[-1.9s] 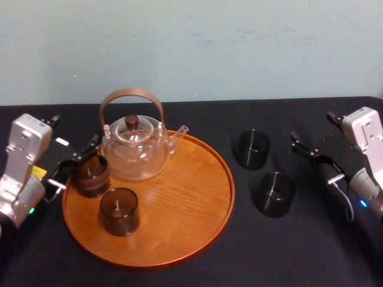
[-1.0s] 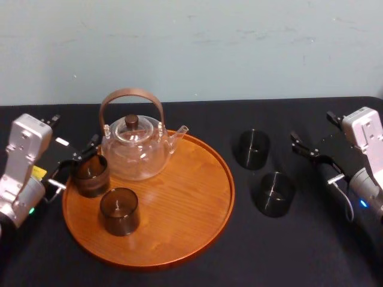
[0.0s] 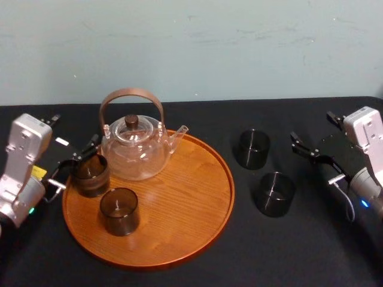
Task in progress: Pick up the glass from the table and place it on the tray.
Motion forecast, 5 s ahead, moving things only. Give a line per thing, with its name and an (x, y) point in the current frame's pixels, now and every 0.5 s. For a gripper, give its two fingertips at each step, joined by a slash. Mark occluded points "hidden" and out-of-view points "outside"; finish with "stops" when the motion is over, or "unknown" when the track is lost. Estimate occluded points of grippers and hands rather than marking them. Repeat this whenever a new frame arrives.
right gripper: (293, 135)/(329, 114) (294, 142)/(330, 121) (292, 167)/(323, 142) (288, 188)/(315, 160) (280, 204)/(305, 175) (276, 210)/(300, 184) (273, 206)/(296, 181) (268, 202)/(291, 177) (265, 198)/(288, 174) (264, 196)/(286, 173) (265, 195)/(286, 173)

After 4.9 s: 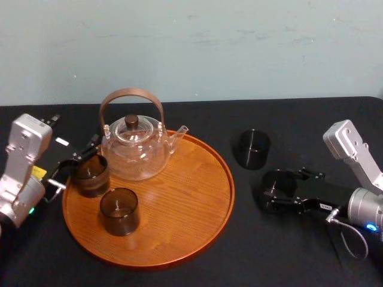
dark tinted glass: (278, 192) (278, 191) (271, 164) (230, 163) (203, 186) (186, 205) (184, 211) stops
right gripper: (264, 195)/(285, 173) (265, 194)/(286, 172) (260, 171)/(281, 145) (218, 171)/(236, 142) (193, 196)/(209, 164) (177, 215)/(192, 181) (174, 220)/(189, 188) (174, 223)/(190, 189) (175, 224)/(191, 189) (188, 221)/(206, 187) (223, 216)/(239, 181)

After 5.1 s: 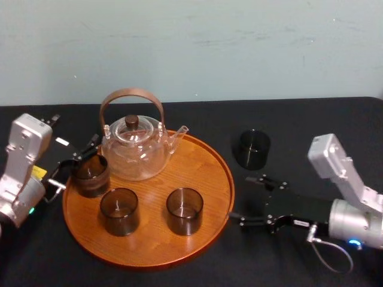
dark tinted glass: (253, 149) (253, 149) (253, 149) (253, 149) (253, 149) (253, 149) (253, 149) (254, 148) (256, 146) (244, 141) (228, 146)
right gripper: (230, 215)/(247, 180) (260, 176)/(286, 154) (258, 167)/(285, 149) (253, 160)/(281, 144) (245, 155)/(273, 140) (241, 151)/(268, 136) (238, 150)/(263, 136) (239, 149)/(263, 136) (241, 146)/(264, 133) (230, 146)/(252, 125) (215, 153)/(235, 129)

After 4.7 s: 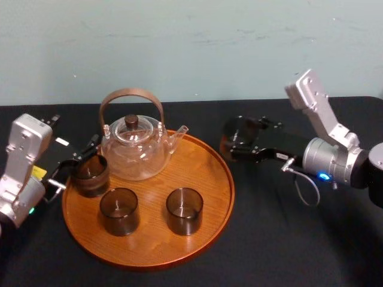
dark tinted glass: (239, 139) (221, 151) (203, 163) (199, 169) (199, 171) stops
right gripper: (226, 145)/(247, 121) (208, 159)/(227, 134) (190, 172)/(208, 146) (186, 178)/(204, 152) (187, 179)/(205, 153) (187, 179)/(206, 152) (188, 178)/(208, 150) (200, 167)/(220, 137) (231, 139)/(256, 113) (254, 134)/(284, 114) (275, 135)/(311, 120)

